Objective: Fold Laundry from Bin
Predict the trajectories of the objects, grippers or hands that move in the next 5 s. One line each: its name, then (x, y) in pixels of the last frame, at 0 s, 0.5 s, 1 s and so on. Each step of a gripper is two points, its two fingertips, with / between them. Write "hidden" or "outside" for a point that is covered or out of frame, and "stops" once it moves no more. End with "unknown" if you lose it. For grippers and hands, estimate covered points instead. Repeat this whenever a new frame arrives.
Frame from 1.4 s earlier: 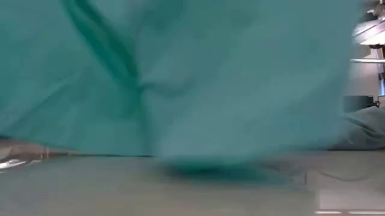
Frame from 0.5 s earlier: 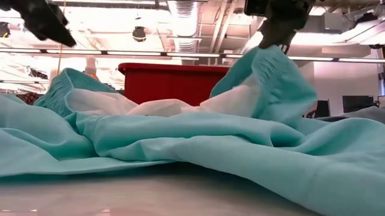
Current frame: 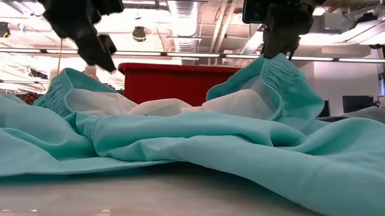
left gripper: (112, 72)/(115, 68) (102, 81)/(106, 77) (92, 89)/(97, 85) (83, 97)/(90, 93) (75, 103)/(85, 99) (79, 105)/(87, 101) (93, 79)/(97, 76) (93, 63)/(96, 59) (86, 65)/(89, 61) (80, 68)/(83, 64) (63, 78)/(68, 74)
right gripper: (265, 59)/(271, 60) (266, 59)/(272, 60) (266, 60)/(274, 61) (269, 61)/(276, 62) (271, 61)/(278, 61) (269, 59)/(277, 60) outside outside outside (289, 56)/(327, 61) (275, 73)/(296, 85)

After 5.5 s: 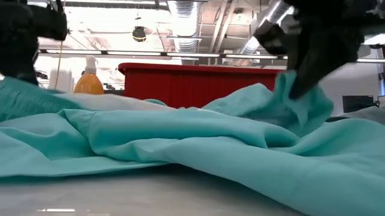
turquoise shorts: (192, 139) (196, 133) (196, 134) (196, 134) (196, 134) (196, 134) (196, 102) (196, 49) (177, 64) (153, 96) (148, 61)
left gripper: (29, 95)/(37, 91) (43, 79)/(51, 78) (0, 90)/(20, 83) (0, 101)/(35, 90) (1, 117)/(40, 100) (11, 125)/(31, 114) outside outside outside outside outside
right gripper: (286, 91)/(292, 99) (278, 31)/(283, 38) (274, 44)/(279, 49) (271, 46)/(276, 50) (270, 46)/(274, 51) (269, 46)/(274, 51) outside outside outside outside outside

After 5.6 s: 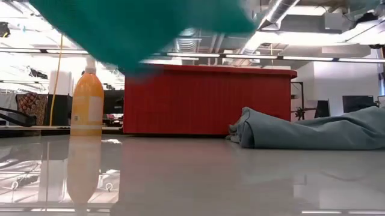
turquoise shorts: (141, 18) (153, 42) (165, 65) (175, 85) (180, 90) (186, 93) (191, 93) (187, 92) (183, 91) (181, 91) (172, 88)

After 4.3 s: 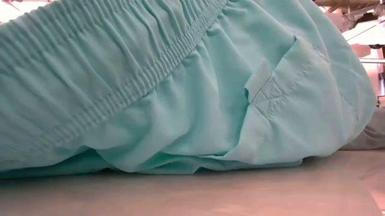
turquoise shorts: (182, 91) (179, 91) (165, 85) (162, 84) (162, 84) (162, 84) (160, 84) (158, 84) (159, 84) (147, 81) (167, 81)
right gripper: outside outside outside (303, 74)/(312, 77) (300, 72)/(309, 75) (299, 70)/(308, 73) (292, 77)/(301, 80) (283, 90)/(292, 93) (298, 90)/(307, 93) (319, 84)/(326, 81) (339, 76)/(346, 75)

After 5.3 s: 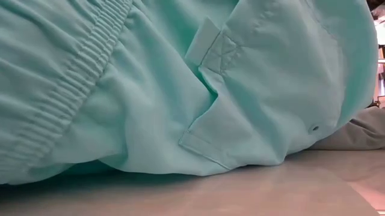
turquoise shorts: (174, 83) (177, 84) (179, 85) (180, 85) (180, 85) (167, 89) (170, 83) (183, 85) (185, 88) stops
right gripper: (334, 84)/(342, 84) (337, 93)/(346, 93) (338, 101)/(347, 101) (340, 108)/(349, 108) (340, 108)/(349, 108) (319, 99)/(328, 99) (313, 105)/(322, 105) outside outside outside outside

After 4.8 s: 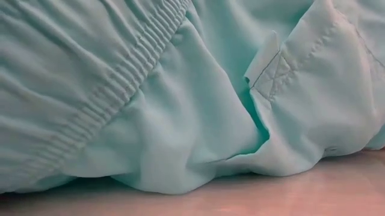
turquoise shorts: (185, 90) (185, 90) (127, 97) (77, 105) (60, 118) (60, 121) (60, 124) (60, 128) stops
right gripper: outside outside outside (120, 80)/(126, 83) (107, 98)/(116, 100) (114, 91)/(136, 90) (122, 84)/(156, 80) (124, 120)/(151, 119) (130, 136)/(145, 138) (134, 138)/(143, 140) (132, 136)/(142, 139)

